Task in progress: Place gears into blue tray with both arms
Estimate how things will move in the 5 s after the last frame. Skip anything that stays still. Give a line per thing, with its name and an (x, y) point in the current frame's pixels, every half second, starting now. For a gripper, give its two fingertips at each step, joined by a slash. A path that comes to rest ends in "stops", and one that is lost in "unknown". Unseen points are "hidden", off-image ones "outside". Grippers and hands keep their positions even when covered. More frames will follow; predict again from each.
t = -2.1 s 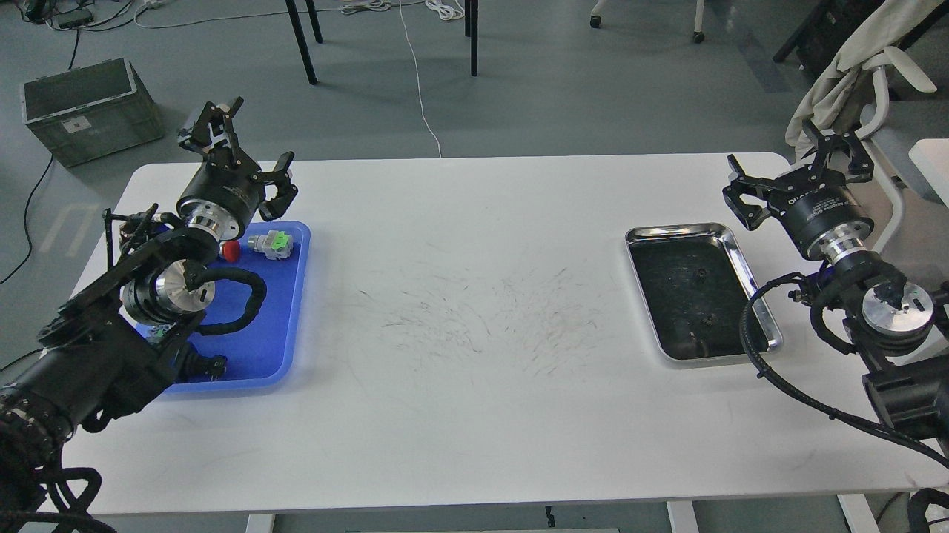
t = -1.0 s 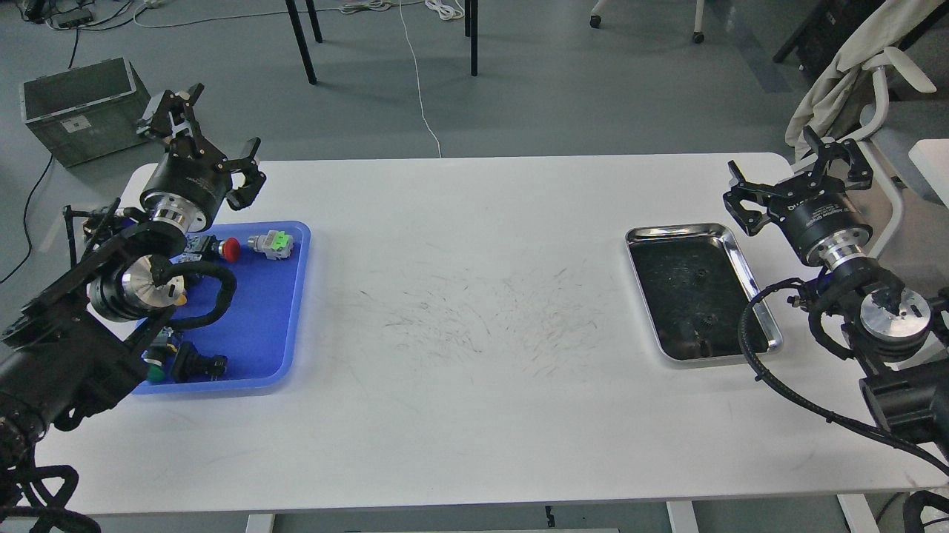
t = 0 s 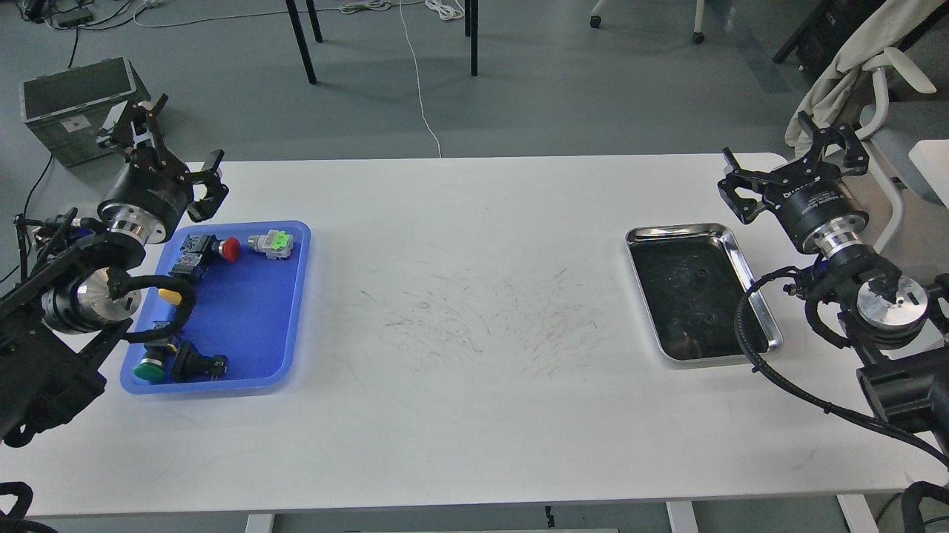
small black gear: (691, 281) (691, 281) (691, 281) (691, 281) (691, 281) (691, 281) (691, 281) (691, 281) (691, 281) (691, 281) (689, 260)
robot's left gripper: (166, 100)/(219, 150) (157, 108)/(210, 157) (155, 94)/(207, 146) (154, 104)/(204, 156) (162, 111)/(209, 163) (163, 110)/(211, 162) (165, 112)/(212, 164) (165, 115)/(211, 167) (163, 123)/(208, 174) stops
robot's right gripper: (804, 117)/(734, 150) (793, 110)/(726, 149) (797, 90)/(747, 154) (792, 130)/(792, 196) (824, 224)/(876, 252) (766, 245)/(821, 262) (703, 257)/(758, 262) (679, 263)/(729, 262) (687, 269)/(733, 268) (698, 272)/(727, 272) (701, 265)/(707, 265)

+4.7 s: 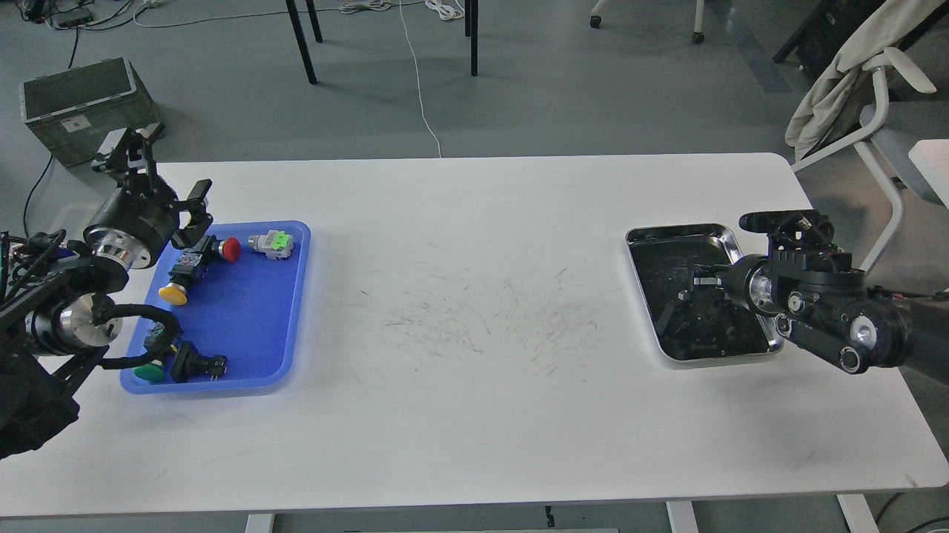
small black gear: (691, 281) (688, 240) (504, 235) (412, 254) (425, 300) (438, 329) (452, 338) stops
robot's left gripper: (161, 128)/(207, 178) (157, 126)/(203, 177) (130, 117)/(180, 167) (124, 109)/(177, 160) (124, 106)/(177, 157) (120, 107)/(173, 158) (89, 75)/(145, 132) (170, 52)/(196, 121) (401, 280)/(362, 258) (464, 341)/(427, 298) (476, 352)/(441, 315)
robot's right gripper: (700, 273)/(722, 272) (698, 230)/(700, 230) (539, 114)/(541, 114) (439, 245)/(441, 245) (428, 317)/(430, 317) (413, 294)/(460, 302) (409, 131)/(442, 176) (731, 0)/(688, 71) (859, 100)/(800, 153) (849, 108)/(792, 160) (850, 106)/(792, 158)

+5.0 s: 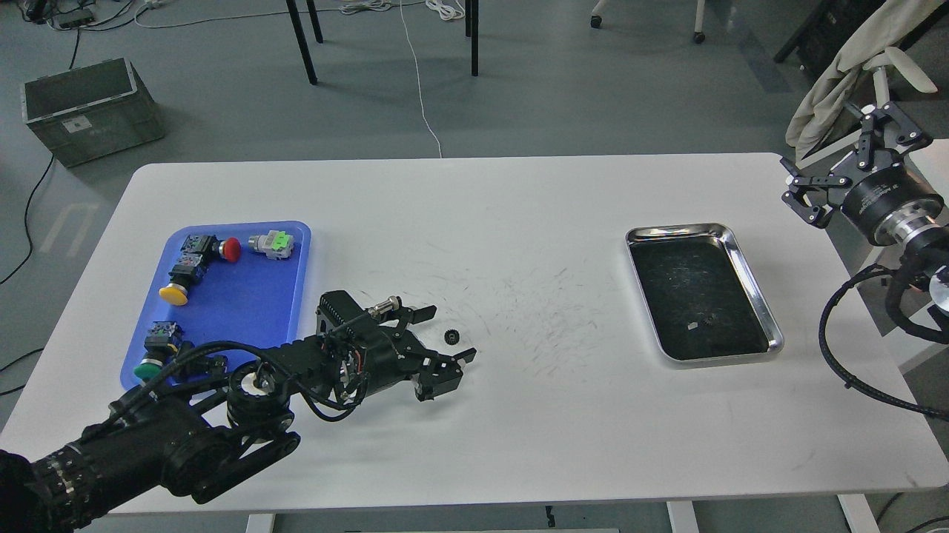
small black gear: (452, 338) (441, 296) (430, 254) (364, 205) (268, 265) (245, 283) stops
robot's left gripper: (476, 352)/(441, 316) (465, 342)/(445, 323) (463, 325)/(460, 322) (324, 178)/(320, 175) (242, 273)/(238, 272) (252, 285)/(233, 280) (262, 246)/(218, 236) (224, 40)/(197, 75) (244, 28)/(274, 89) (247, 34)/(283, 94) (260, 38)/(294, 98)
robot's right gripper: (850, 106)/(792, 158) (847, 105)/(788, 157) (847, 104)/(789, 156) (848, 98)/(789, 151) (846, 101)/(788, 154) (845, 103)/(787, 155) (845, 102)/(787, 155) (800, 70)/(746, 131) (657, 129)/(676, 183) (702, 260)/(756, 269) (702, 301)/(756, 299)

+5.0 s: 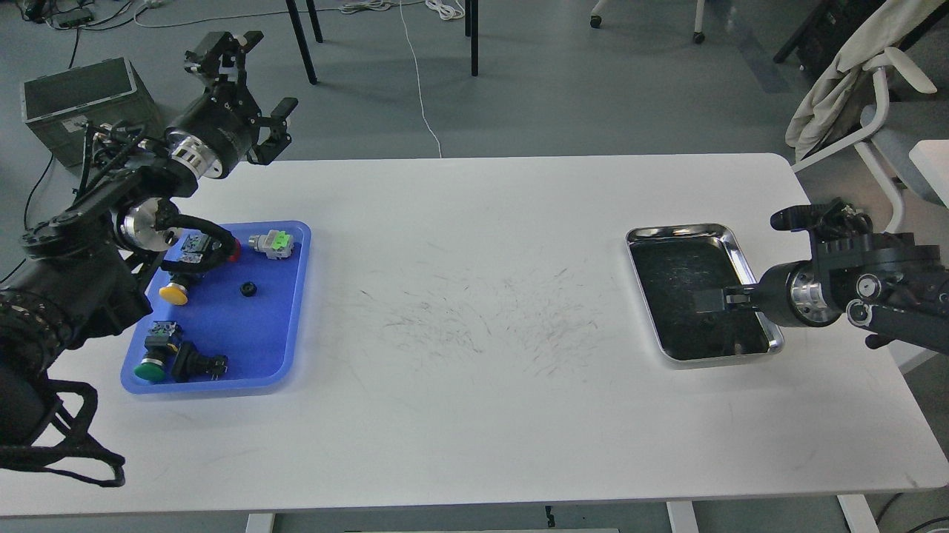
small black gear: (692, 327) (692, 327) (704, 305) (655, 108) (507, 161) (445, 247) (428, 310) (427, 336) (432, 342) stops
robot's left gripper: (260, 38)/(294, 98) (259, 38)/(293, 98) (259, 37)/(293, 97) (254, 33)/(288, 94) (247, 31)/(282, 92) (246, 31)/(281, 91) (246, 33)/(280, 93) (246, 35)/(281, 95) (236, 36)/(270, 97) (236, 14)/(257, 79) (326, 111)/(296, 145)
robot's right gripper: (701, 302)/(755, 300) (703, 323)/(723, 322) (720, 327)/(721, 327) (677, 89)/(677, 89) (505, 162)/(505, 163) (442, 265)/(442, 266) (426, 305)/(427, 307) (422, 320)/(455, 348) (422, 248)/(456, 286) (548, 63)/(539, 129) (858, 84)/(785, 127)

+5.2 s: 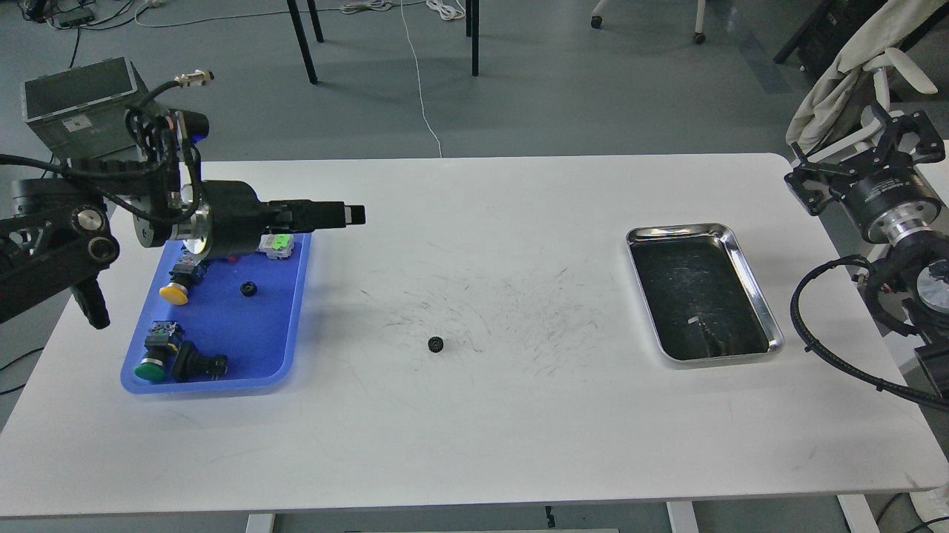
small black gear: (434, 343) hidden (434, 343) (421, 341) (349, 327) (278, 314) (243, 316) (240, 324) stops
robot's left gripper: (369, 218)/(325, 220) (465, 334)/(422, 298) (444, 357)/(413, 331) (434, 345)/(431, 343) (334, 222)/(332, 220) (228, 281)/(225, 281) (247, 311)/(241, 310) (258, 304)/(202, 295) (192, 95)/(150, 128) (246, 91)/(277, 146) (237, 98)/(285, 144)
robot's right gripper: (877, 111)/(803, 147) (887, 137)/(813, 171) (879, 134)/(806, 168) (878, 138)/(806, 172) (882, 137)/(809, 171) (870, 139)/(800, 176) (865, 142)/(796, 179) (859, 140)/(790, 177) (820, 118)/(758, 162) (766, 97)/(707, 145) (735, 112)/(676, 159)

